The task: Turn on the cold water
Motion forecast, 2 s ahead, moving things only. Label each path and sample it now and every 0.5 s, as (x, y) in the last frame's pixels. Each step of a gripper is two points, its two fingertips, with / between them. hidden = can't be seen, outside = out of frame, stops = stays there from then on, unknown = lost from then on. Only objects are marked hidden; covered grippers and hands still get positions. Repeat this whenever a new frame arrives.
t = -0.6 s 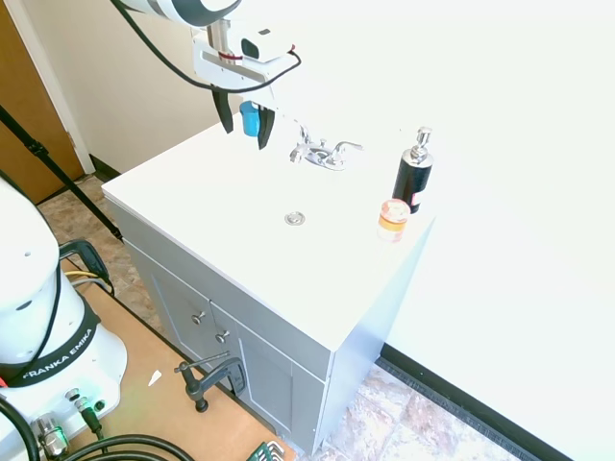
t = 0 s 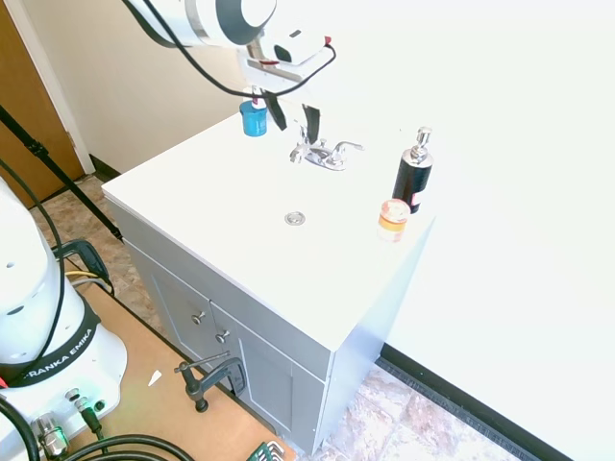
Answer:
robot gripper: (283, 130)/(312, 144) (339, 124)/(367, 132) (352, 136)/(378, 143) (353, 145)/(379, 152) (346, 147)/(374, 154)

